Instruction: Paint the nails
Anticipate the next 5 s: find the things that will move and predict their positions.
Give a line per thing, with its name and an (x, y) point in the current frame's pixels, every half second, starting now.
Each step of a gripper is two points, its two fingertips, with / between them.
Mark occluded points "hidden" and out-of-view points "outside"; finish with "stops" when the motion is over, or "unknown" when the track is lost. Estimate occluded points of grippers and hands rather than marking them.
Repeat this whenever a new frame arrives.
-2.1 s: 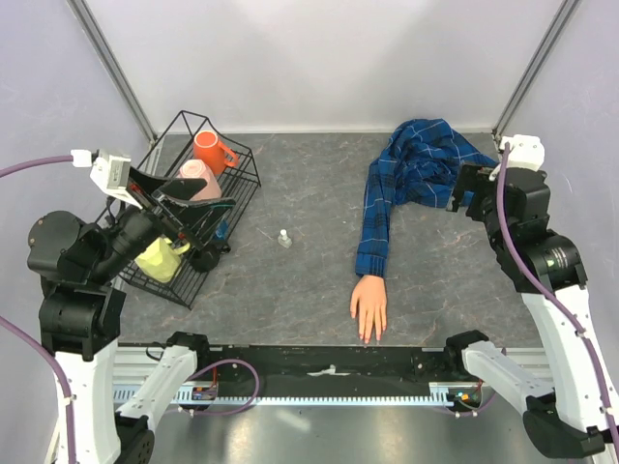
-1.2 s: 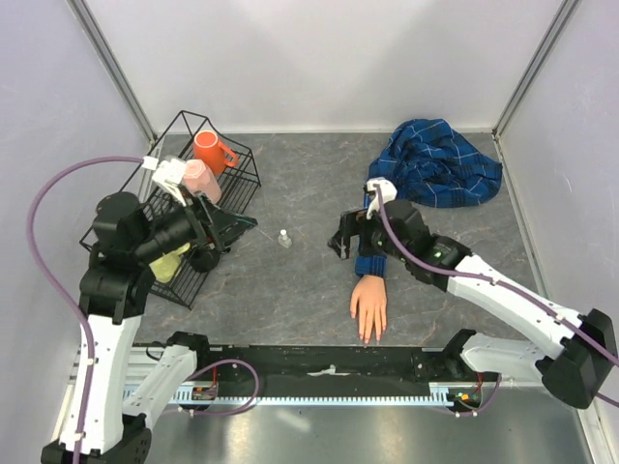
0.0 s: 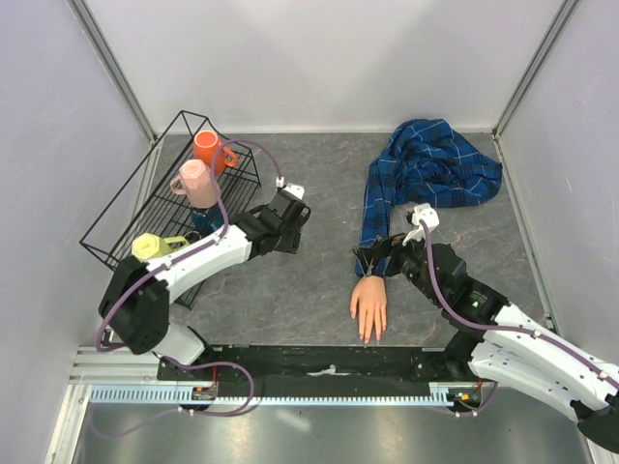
clear nail polish bottle: hidden hidden (285, 241) (285, 241) (299, 235) (311, 250) (311, 276) (314, 285) (314, 284) (313, 286) (323, 267)
white nail polish brush cap: hidden hidden hidden hidden (299, 228) (305, 243) (301, 268) (301, 276) (303, 276) (303, 277) (317, 255)
robot's left gripper: (275, 239)/(291, 243) (279, 233)/(292, 236) (281, 232)/(290, 234) (284, 232)/(286, 232) (295, 228)/(296, 228) (303, 234)/(304, 235) (297, 274)/(296, 275) (302, 275)/(302, 276) (302, 274)/(302, 275) (303, 277)/(303, 278) (300, 231)/(302, 269)
robot's right gripper: (355, 248)/(385, 240) (363, 255)/(393, 246) (363, 256)/(393, 247) (362, 259)/(392, 250) (355, 265)/(384, 251) (322, 276)/(341, 253) (313, 297)/(314, 270) (315, 304)/(309, 284) (313, 301)/(308, 285) (311, 291)/(310, 289) (326, 268)/(327, 262)

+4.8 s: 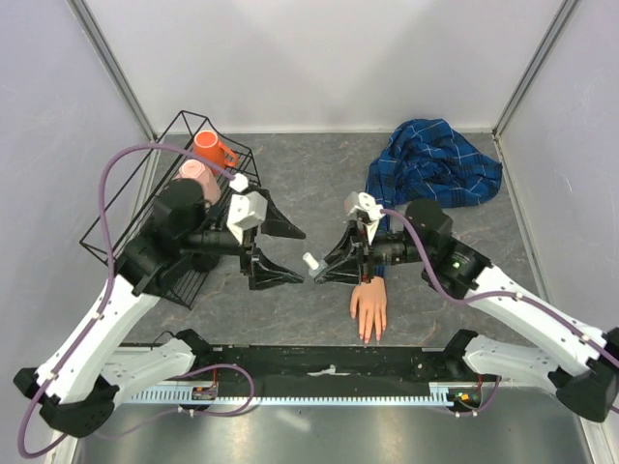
clear nail polish bottle: (318, 271) (331, 259) (337, 254) (335, 253) (333, 243) (348, 230) hidden (353, 283) (343, 284) (339, 223) (338, 206)
white nail polish brush cap: (310, 260) (328, 246) (334, 240) (330, 240) (330, 226) (345, 212) hidden (349, 272) (339, 271) (338, 209) (334, 192)
robot's left gripper: (305, 238)/(304, 277) (328, 216)/(325, 234) (331, 221)/(323, 240) (342, 235)/(334, 253) (339, 239)/(338, 242) (356, 201)/(358, 202) (350, 210)/(365, 235) (349, 247)/(339, 275) (348, 261)/(340, 275) (347, 206)/(347, 206) (333, 183)/(342, 186)
robot's right gripper: (317, 276)/(316, 270) (332, 259)/(332, 253) (332, 257)/(332, 250) (327, 259)/(326, 252) (326, 257)/(326, 250) (339, 221)/(345, 217) (339, 263)/(343, 256) (346, 286)/(348, 278) (335, 289)/(336, 280) (330, 229)/(335, 223) (330, 207)/(337, 202)

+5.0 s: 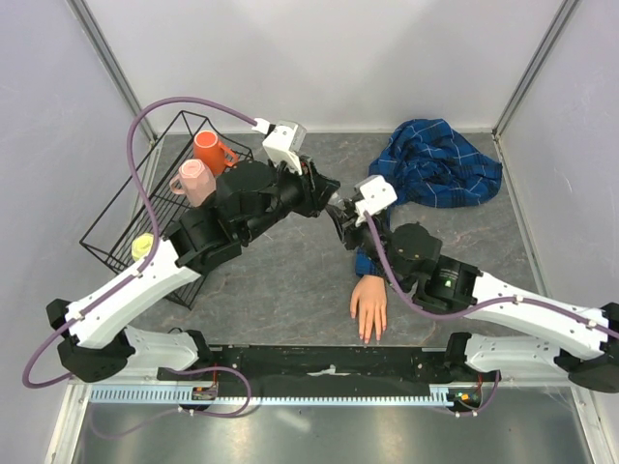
clear nail polish bottle: (338, 205) (343, 247) (346, 271) (346, 278) (344, 240) (342, 209) (345, 247) (346, 268) (344, 275) (337, 216) hidden
white nail polish brush cap: (334, 191) (339, 234) (342, 259) (341, 265) (342, 227) (339, 198) (341, 234) (341, 255) (341, 264) (335, 203) hidden
robot's left gripper: (333, 181)/(340, 183) (319, 211)/(331, 235) (349, 249)/(338, 280) (348, 257)/(339, 277) (348, 217)/(348, 217) (341, 185)/(342, 186) (323, 211)/(337, 239) (349, 248)/(346, 277) (351, 258)/(350, 261) (345, 189)/(347, 191) (335, 172)/(350, 175)
robot's right gripper: (330, 205)/(337, 201) (337, 247)/(341, 240) (342, 282)/(343, 273) (337, 283)/(338, 275) (336, 236)/(340, 229) (335, 205)/(342, 200) (338, 248)/(342, 242) (340, 279)/(341, 271) (337, 281)/(338, 273) (330, 217)/(335, 211) (332, 200)/(339, 196)

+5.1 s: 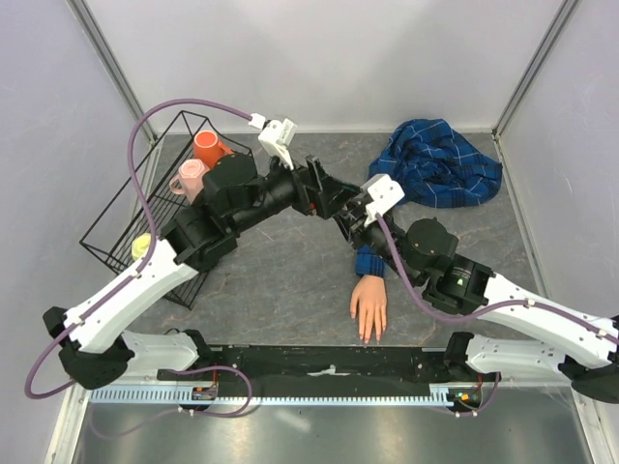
clear nail polish bottle: hidden (339, 215) (335, 239) (335, 222) (341, 204) (340, 218) (337, 239) (333, 238) (334, 217) (339, 201) (344, 222)
white nail polish brush cap: hidden (335, 202) (329, 225) (332, 207) (337, 188) (335, 203) (331, 226) (329, 225) (332, 202) (335, 189) (338, 210)
robot's left gripper: (331, 177)/(357, 186) (326, 199)/(330, 216) (334, 219)/(330, 236) (333, 220)/(333, 220) (341, 180)/(341, 180) (319, 195)/(333, 211) (331, 211)/(332, 242) (334, 226)/(331, 240) (340, 184)/(340, 184) (337, 178)/(346, 180) (321, 196)/(328, 215)
robot's right gripper: (331, 204)/(337, 199) (332, 221)/(336, 215) (328, 245)/(329, 238) (327, 240)/(328, 233) (336, 199)/(341, 195) (338, 214)/(343, 208) (330, 245)/(332, 238) (328, 250)/(329, 242) (328, 210)/(332, 203) (335, 200)/(341, 195) (341, 226)/(345, 220)

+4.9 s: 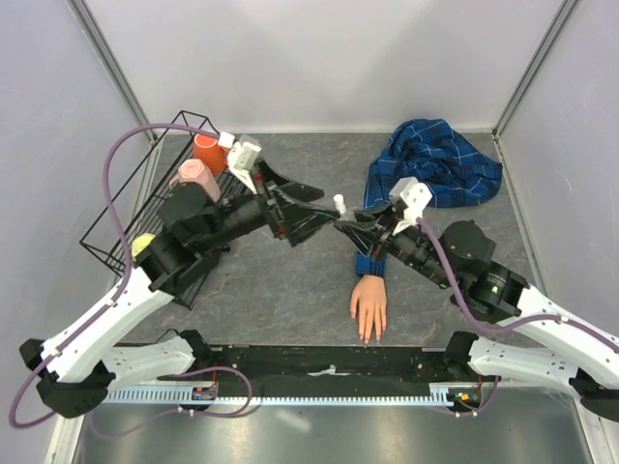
clear nail polish bottle: (345, 216) (341, 239) (336, 233) (332, 199) (332, 220) (322, 250) (324, 251) (325, 249) (323, 246) (327, 243) (358, 239)
white nail polish brush cap: (339, 203) (334, 227) (334, 222) (328, 188) (324, 207) (314, 240) hidden (315, 237) (313, 230) (303, 217) (302, 219)
robot's left gripper: (324, 192)/(338, 211) (342, 219)/(339, 236) (342, 215)/(342, 217) (332, 176)/(336, 177) (314, 191)/(330, 204) (316, 221)/(330, 235) (316, 231)/(326, 242) (314, 236)/(319, 242) (311, 231)/(314, 233) (297, 213)/(300, 215) (292, 212)/(295, 214)
robot's right gripper: (338, 220)/(343, 214) (332, 245)/(335, 238) (329, 238)/(332, 232) (326, 202)/(332, 197) (325, 228)/(330, 222) (318, 254)/(321, 246) (320, 254)/(322, 246) (320, 254)/(323, 246) (319, 251)/(322, 244) (321, 246)/(325, 239) (350, 249)/(355, 243)

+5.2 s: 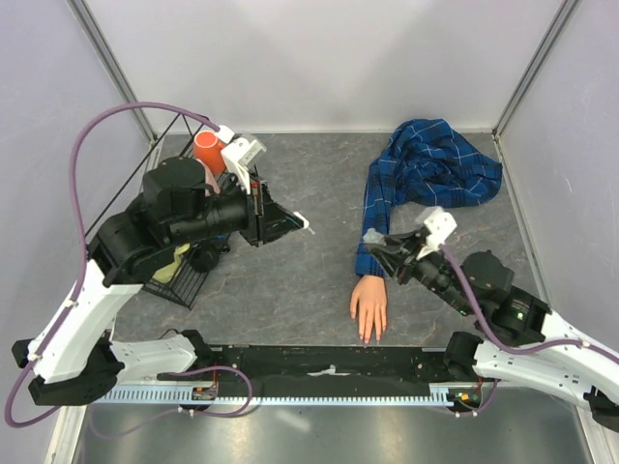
clear nail polish bottle: (373, 238) (426, 222) (432, 218) (427, 219) stops
white nail polish brush cap: (304, 222) (332, 272) (344, 290) (346, 297) (347, 302) (347, 306) stops
robot's left gripper: (300, 219)/(303, 221) (329, 269)/(332, 271) (342, 286)/(344, 288) (345, 296)/(347, 297) (347, 300)/(349, 301) stops
robot's right gripper: (369, 242)/(374, 236) (421, 223)/(428, 221) (424, 221)/(431, 219) (420, 221)/(427, 218) (420, 221)/(428, 219) (419, 222)/(426, 219) stops

